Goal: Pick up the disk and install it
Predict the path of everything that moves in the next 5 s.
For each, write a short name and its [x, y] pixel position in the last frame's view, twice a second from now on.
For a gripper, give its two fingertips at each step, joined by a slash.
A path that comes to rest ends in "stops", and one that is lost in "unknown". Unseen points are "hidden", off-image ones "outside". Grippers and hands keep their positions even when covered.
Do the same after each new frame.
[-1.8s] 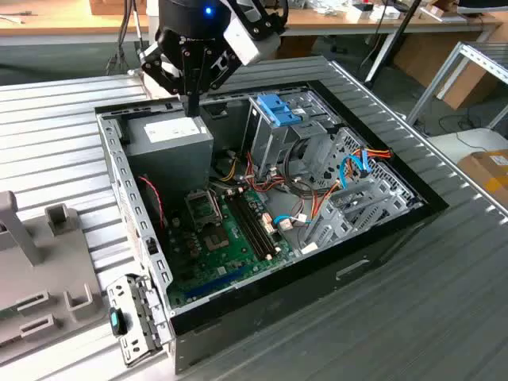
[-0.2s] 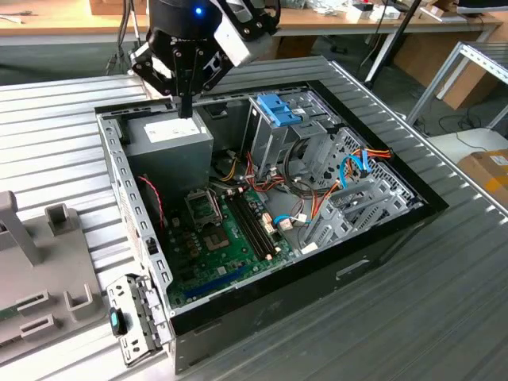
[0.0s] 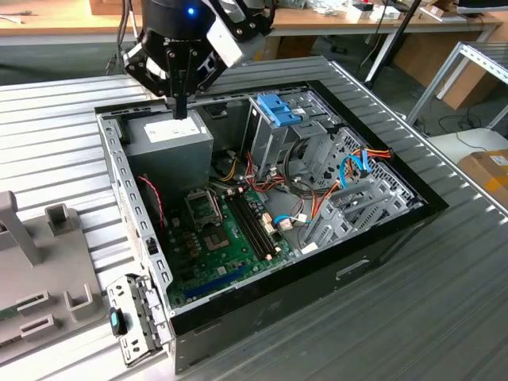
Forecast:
gripper: [181, 118]/[181, 118] [169, 120]/[169, 120] [160, 122]/[160, 122] [153, 123]/[153, 123] [147, 124]/[147, 124] [145, 125]/[145, 125] [142, 125]/[142, 125] [132, 127]/[132, 127] [123, 129]/[122, 129] [117, 130]/[117, 130] [111, 131]/[110, 131]

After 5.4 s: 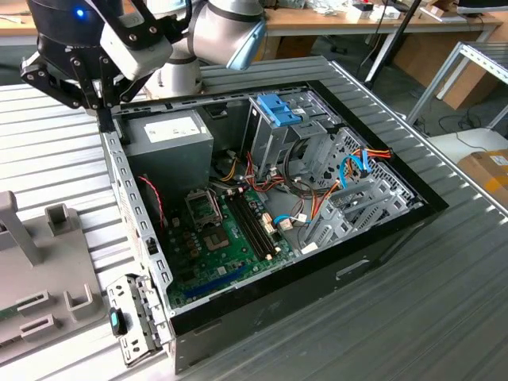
gripper: [110, 131]/[110, 131] [104, 132]/[103, 132] [99, 133]/[98, 133] [98, 133]/[98, 133] [98, 133]/[98, 133] [96, 134]/[96, 134] [89, 135]/[89, 135] [79, 137]/[78, 137] [70, 139]/[69, 139] [63, 140]/[63, 140] [59, 141]/[59, 141]

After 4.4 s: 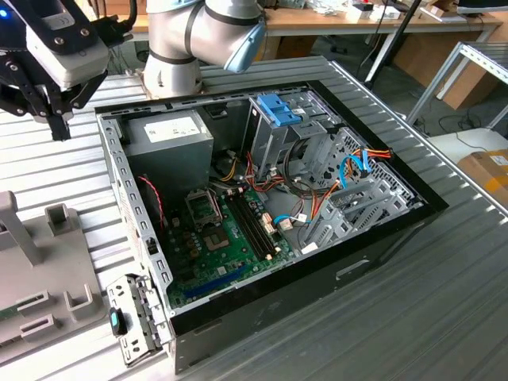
gripper: [64, 140]/[64, 140] [60, 141]/[59, 141] [57, 141]/[56, 141] [44, 144]/[43, 144] [30, 146]/[29, 146] [26, 147]/[25, 147] [25, 147]/[25, 147] [17, 149]/[16, 149] [3, 152]/[2, 152] outside outside

